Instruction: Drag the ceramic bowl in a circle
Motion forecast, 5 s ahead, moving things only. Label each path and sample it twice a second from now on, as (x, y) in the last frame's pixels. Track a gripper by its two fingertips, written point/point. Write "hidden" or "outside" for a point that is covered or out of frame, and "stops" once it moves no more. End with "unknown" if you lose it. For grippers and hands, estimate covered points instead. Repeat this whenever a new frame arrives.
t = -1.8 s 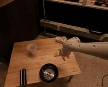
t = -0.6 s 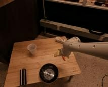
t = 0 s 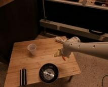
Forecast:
black ceramic bowl: (49, 73) (49, 73) (49, 73) (49, 73) (48, 73) (45, 74) (44, 73) (43, 67) (42, 61) (42, 59) (43, 57)
robot's right gripper: (55, 55)/(66, 56) (55, 59)/(67, 58) (54, 67)/(66, 67) (51, 72)/(61, 71) (50, 73)/(56, 73) (51, 72)/(52, 72) (50, 71)/(51, 71) (49, 65)/(50, 65) (50, 56)/(51, 56) (48, 56)/(49, 55) (48, 53)/(49, 53)

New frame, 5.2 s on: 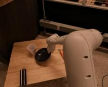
black ceramic bowl: (43, 55) (49, 56) (53, 62) (47, 70) (45, 65) (43, 60) (42, 55) (51, 58) (50, 63) (43, 68) (36, 73)
robot's right gripper: (49, 52)/(50, 52) (57, 54)/(57, 54) (60, 60)/(61, 60) (51, 69)/(52, 68) (42, 67)/(42, 67) (42, 59)/(43, 58) (49, 52)/(49, 52) (58, 55)/(59, 55) (62, 63)/(63, 63) (56, 68)/(56, 67) (43, 66)/(43, 66)

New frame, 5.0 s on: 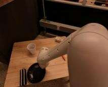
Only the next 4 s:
black ceramic bowl: (36, 73) (32, 66) (40, 57) (51, 56) (52, 63) (47, 72) (39, 81) (35, 76) (36, 64)
black and white striped cloth: (23, 77) (21, 77) stops
robot's right gripper: (43, 66)/(43, 66) (38, 61)/(39, 61) (46, 54)/(47, 54) (57, 53)/(58, 53) (59, 58)/(60, 58) (55, 67)/(56, 67) (46, 74)/(47, 74) (40, 70)/(41, 70) (43, 60)/(43, 60)

